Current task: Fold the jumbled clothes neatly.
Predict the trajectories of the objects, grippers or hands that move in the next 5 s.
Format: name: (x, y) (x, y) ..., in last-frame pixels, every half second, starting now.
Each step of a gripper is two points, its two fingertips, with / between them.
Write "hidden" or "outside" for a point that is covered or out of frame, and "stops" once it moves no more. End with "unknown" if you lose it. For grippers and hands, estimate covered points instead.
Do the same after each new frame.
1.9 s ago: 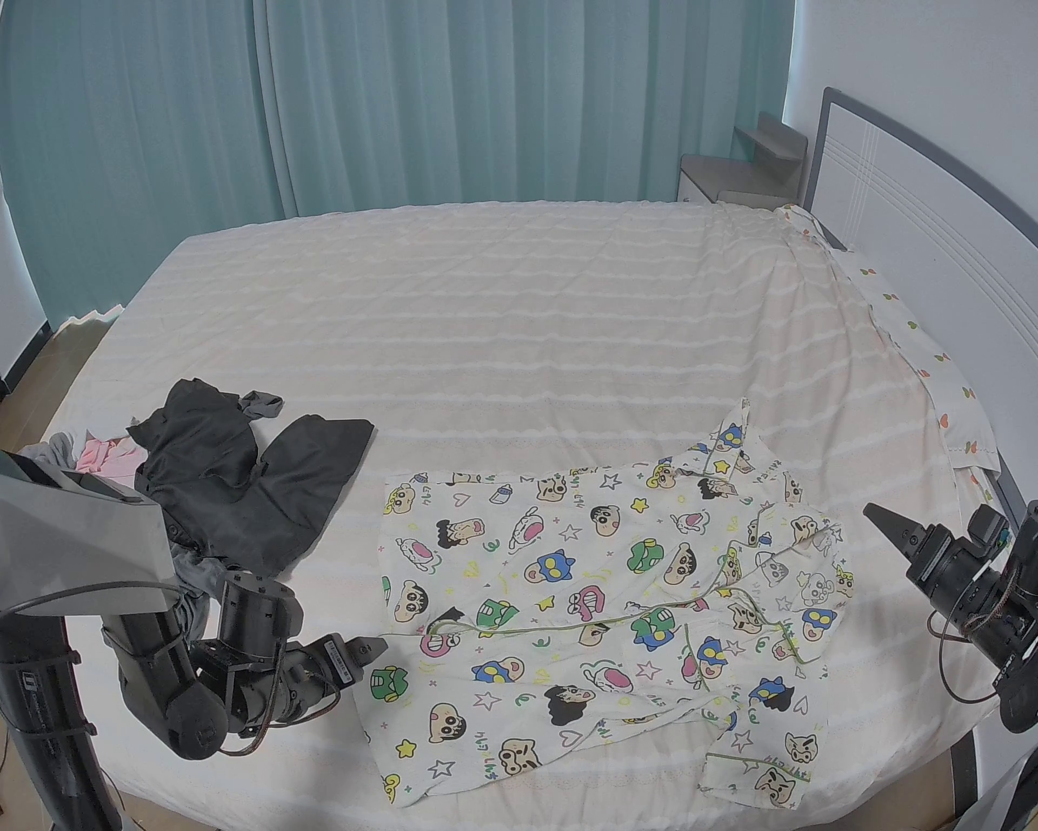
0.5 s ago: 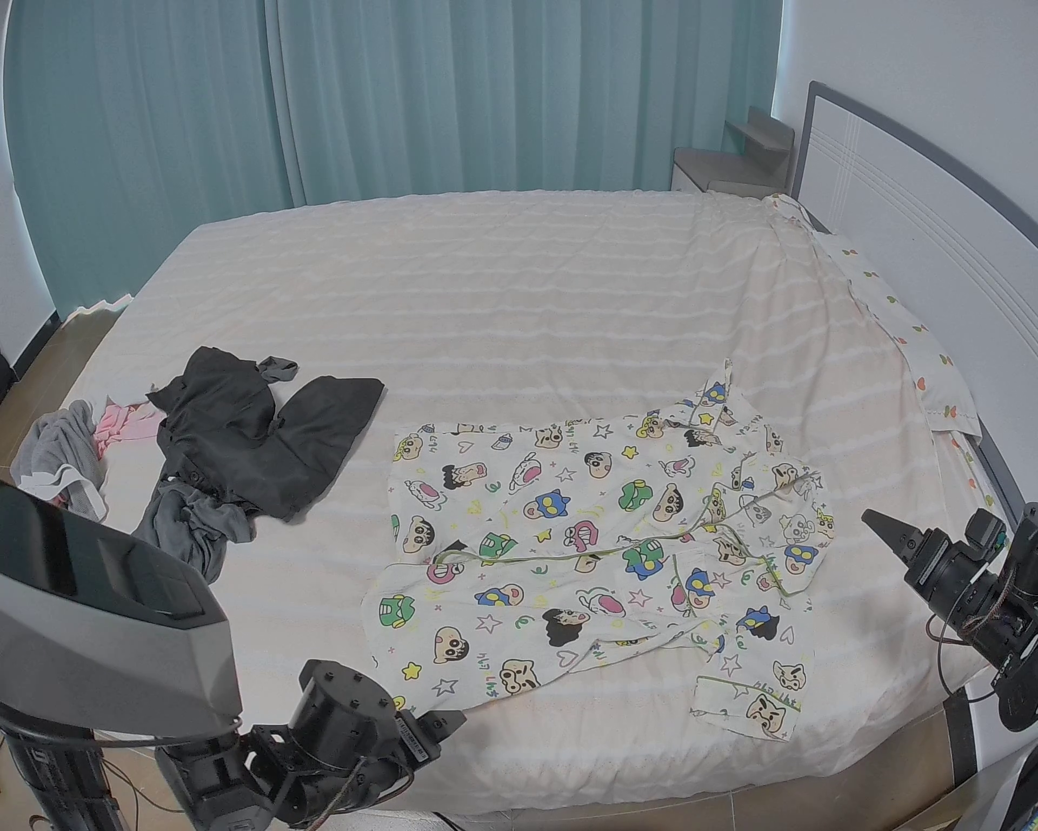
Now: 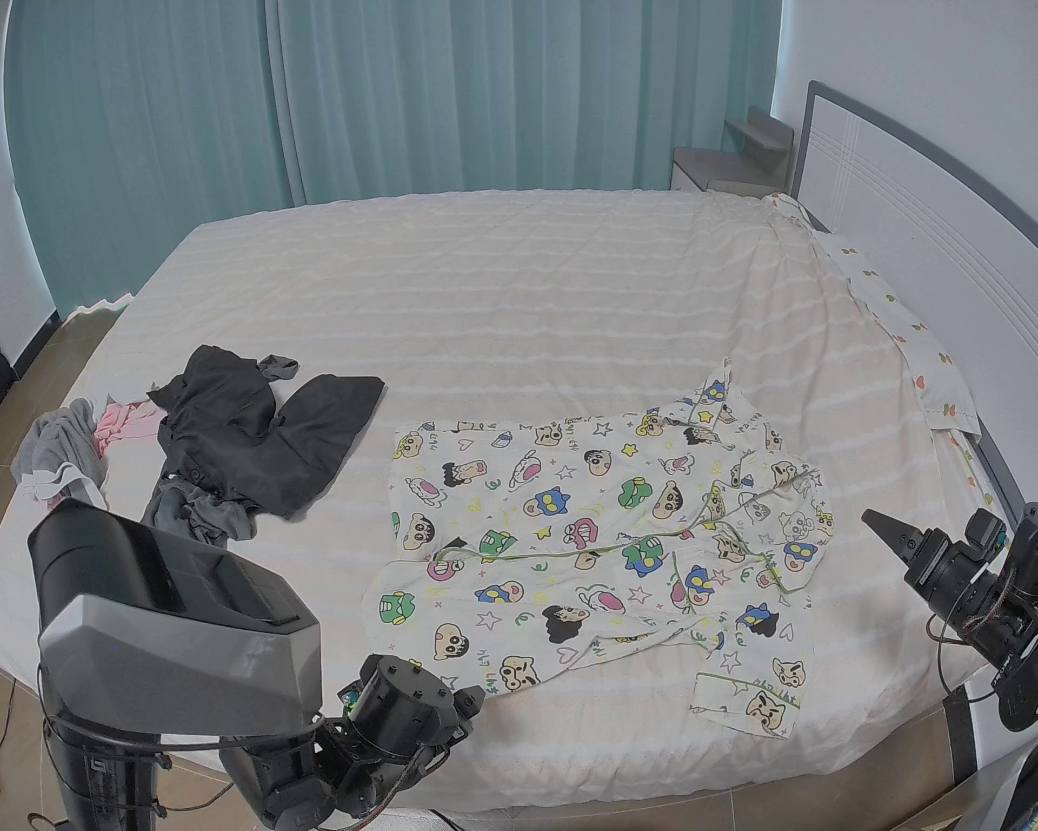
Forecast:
robot's left gripper: (414, 732)/(478, 689) (430, 717)/(433, 715) (403, 710)/(406, 708) (387, 712)/(389, 709) (386, 712)/(388, 710) (382, 715)/(384, 713) (380, 714)/(383, 712) (369, 714)/(372, 712) (368, 712)/(376, 708) (364, 705)/(426, 669) (393, 701)/(450, 675)
robot's right gripper: (870, 507)/(900, 540) (862, 522)/(894, 555) (831, 615)/(867, 633) (786, 674)/(824, 681) (766, 692)/(798, 694) (789, 694)/(791, 694) (814, 701)/(816, 701) (835, 708)/(837, 708) stops

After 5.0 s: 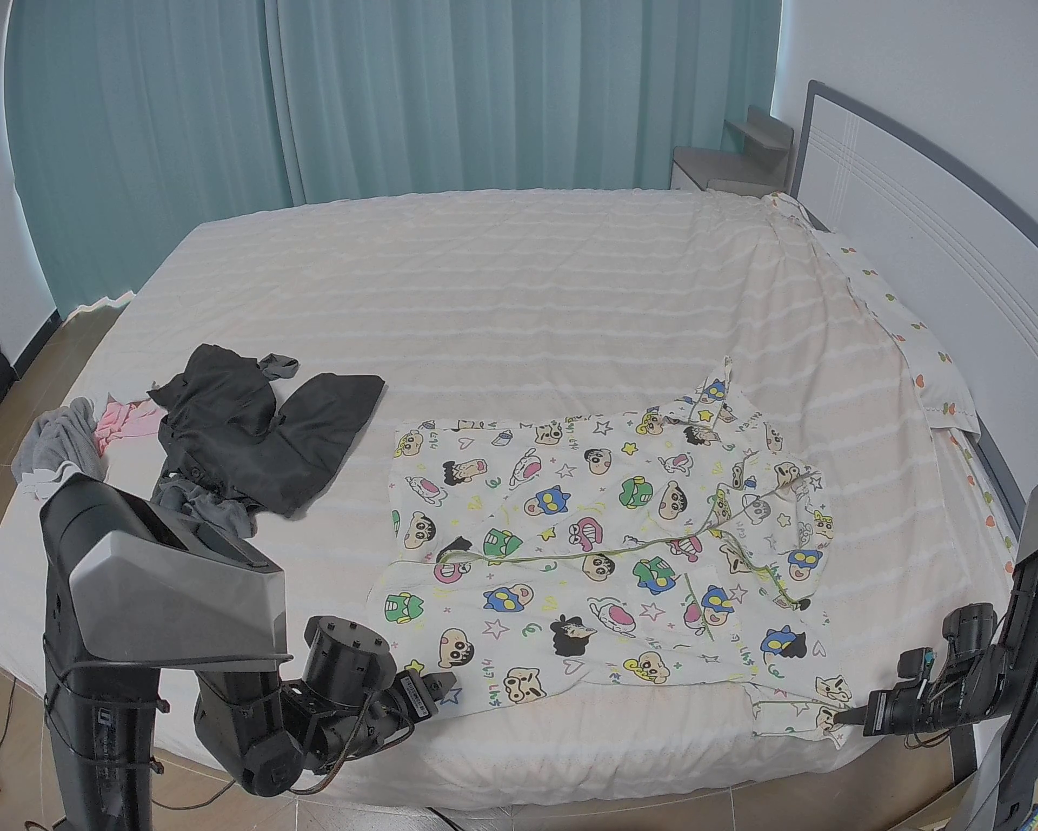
white cartoon-print pajama shirt: (608, 558) (608, 562) (609, 571) (608, 577) (607, 578) (607, 579) (597, 605) (587, 631) (576, 651) (563, 664) (550, 677)
robot's left gripper: (393, 701)/(450, 675) (416, 699)/(419, 698) (398, 718)/(401, 716) (390, 727)/(393, 726) (358, 738)/(422, 707) (346, 699)/(402, 654) (347, 681)/(399, 631) (351, 687)/(403, 637) stops
robot's right gripper: (838, 714)/(839, 714) (836, 722)/(838, 722) (841, 737)/(843, 737) (841, 743)/(844, 742) (820, 747)/(866, 738) (842, 702)/(887, 691) (858, 670)/(904, 653) (850, 671)/(892, 655) (833, 632)/(859, 641) (735, 457)/(756, 517) (674, 441)/(704, 495)

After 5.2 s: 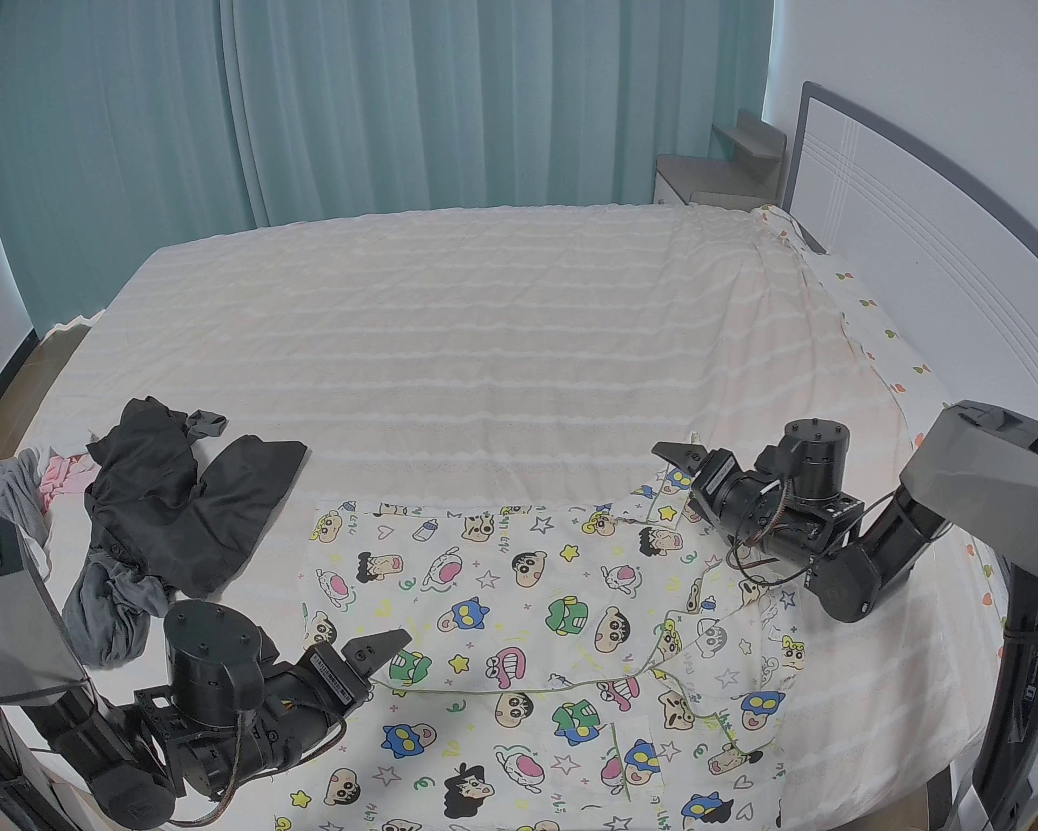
robot's right gripper: (657, 443)/(691, 495) (642, 463)/(684, 507) (627, 473)/(672, 514) (600, 383)/(642, 428) (632, 365)/(672, 410) (707, 450)/(755, 474) (688, 470)/(736, 486) (686, 495)/(693, 497) (712, 470)/(714, 471) (700, 469)/(741, 482) (760, 501)/(802, 532)

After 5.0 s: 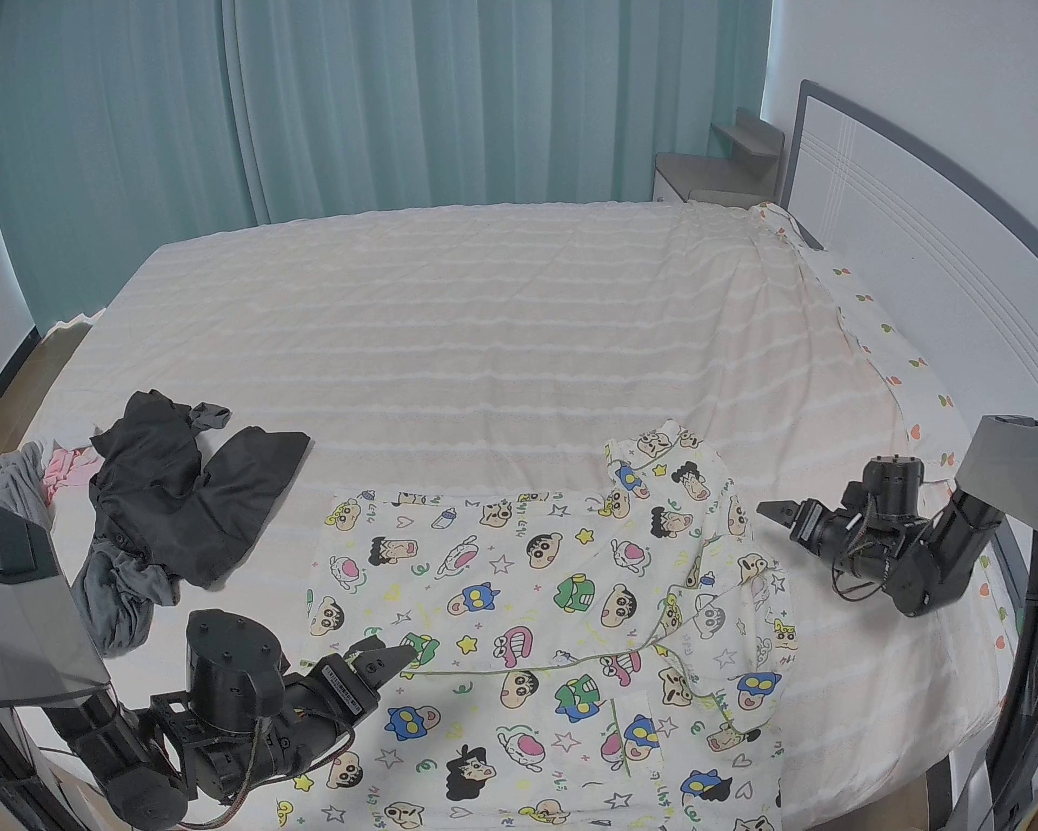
white cartoon-print pajama shirt: (547, 662) (543, 599) (540, 557) (540, 544) stops
robot's left gripper: (358, 703)/(410, 652) (357, 714)/(411, 664) (341, 753)/(398, 708) (322, 725)/(372, 676) (330, 697)/(377, 645) (333, 685)/(378, 640) (351, 663)/(353, 660) (342, 656)/(345, 653) (350, 656)/(353, 654) (349, 659)/(352, 657) (342, 668)/(344, 665)
robot's right gripper: (760, 501)/(802, 532) (824, 538)/(845, 591) (813, 567)/(836, 617) (806, 572)/(830, 622) (805, 573)/(829, 622) (801, 576)/(826, 625) (778, 642)/(825, 656) (736, 698)/(784, 689) (713, 708)/(759, 690) (726, 703)/(731, 701) (736, 726)/(738, 725)

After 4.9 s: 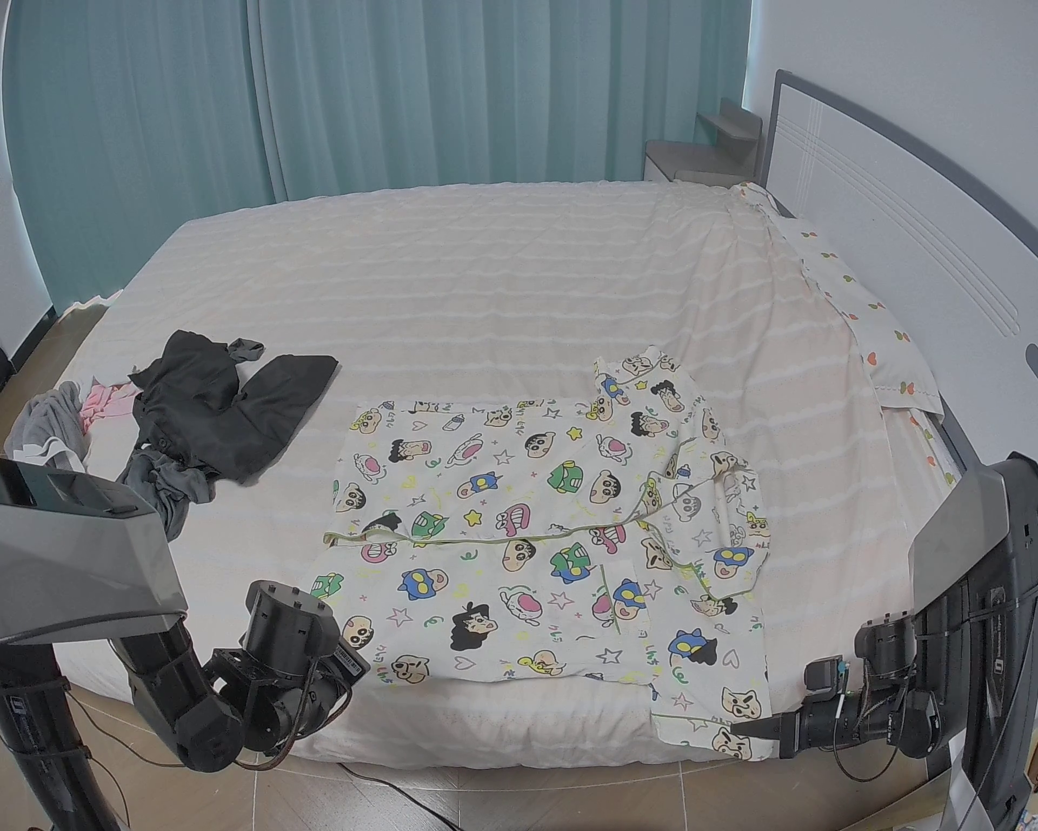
white cartoon-print pajama shirt: (539, 542) (538, 555) (538, 565) (539, 570) (541, 569) (544, 545) (548, 536) stops
robot's left gripper: (344, 665)/(347, 662) (331, 678)/(334, 676) (330, 692)/(333, 690) (326, 723)/(329, 720) (332, 681)/(335, 679) (322, 618)/(324, 615) (339, 592)/(341, 589) (321, 599)/(357, 550) (300, 614)/(343, 553) (304, 634)/(342, 570) (312, 651)/(349, 587)
robot's right gripper: (733, 723)/(735, 722) (741, 723)/(743, 722) (754, 756)/(756, 755) (761, 754)/(762, 752) (768, 668)/(770, 667) (757, 623)/(758, 623) (748, 557)/(750, 557) (740, 532)/(741, 532) (741, 506)/(743, 506) (728, 505)/(747, 511) (778, 501)/(806, 522)

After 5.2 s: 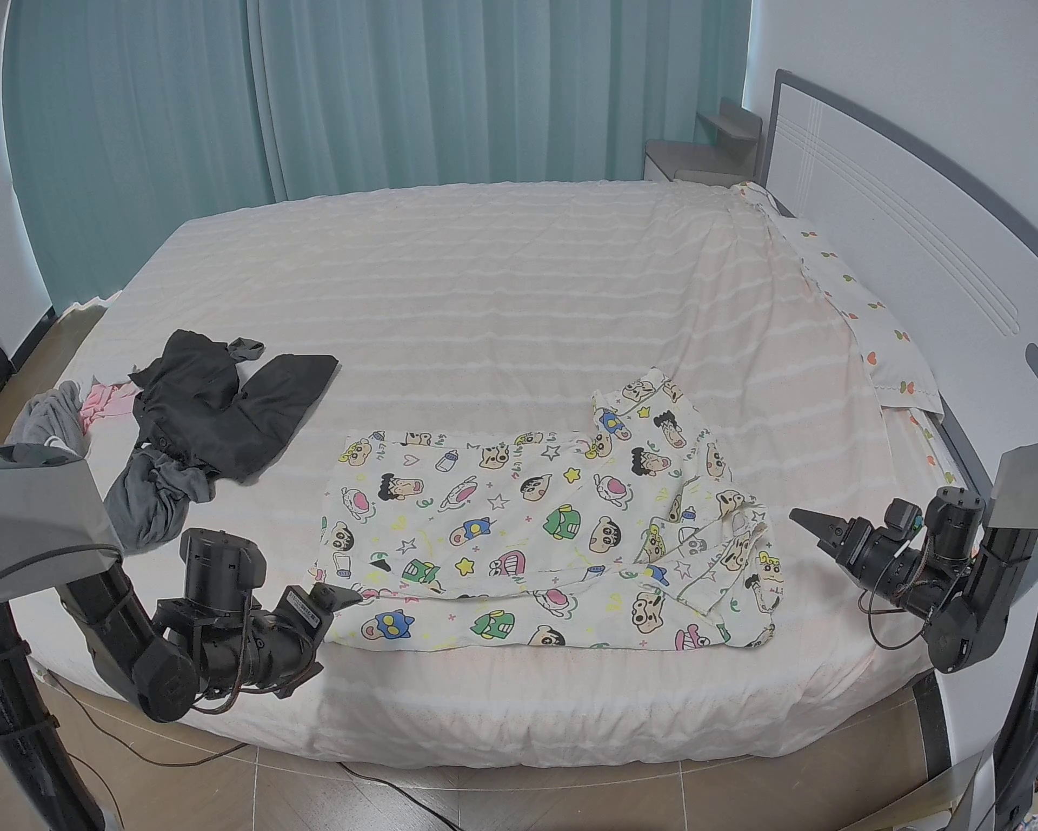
robot's left gripper: (319, 661)/(355, 597) (335, 691)/(364, 621) (332, 696)/(360, 626) stops
robot's right gripper: (794, 507)/(821, 535) (718, 535)/(753, 578) (691, 563)/(730, 604) (718, 549)/(753, 593) (689, 556)/(730, 598) (686, 551)/(726, 593) (702, 572)/(707, 577) (711, 566)/(713, 568) (709, 563)/(711, 565) (708, 586)/(710, 588) (696, 618)/(699, 620)

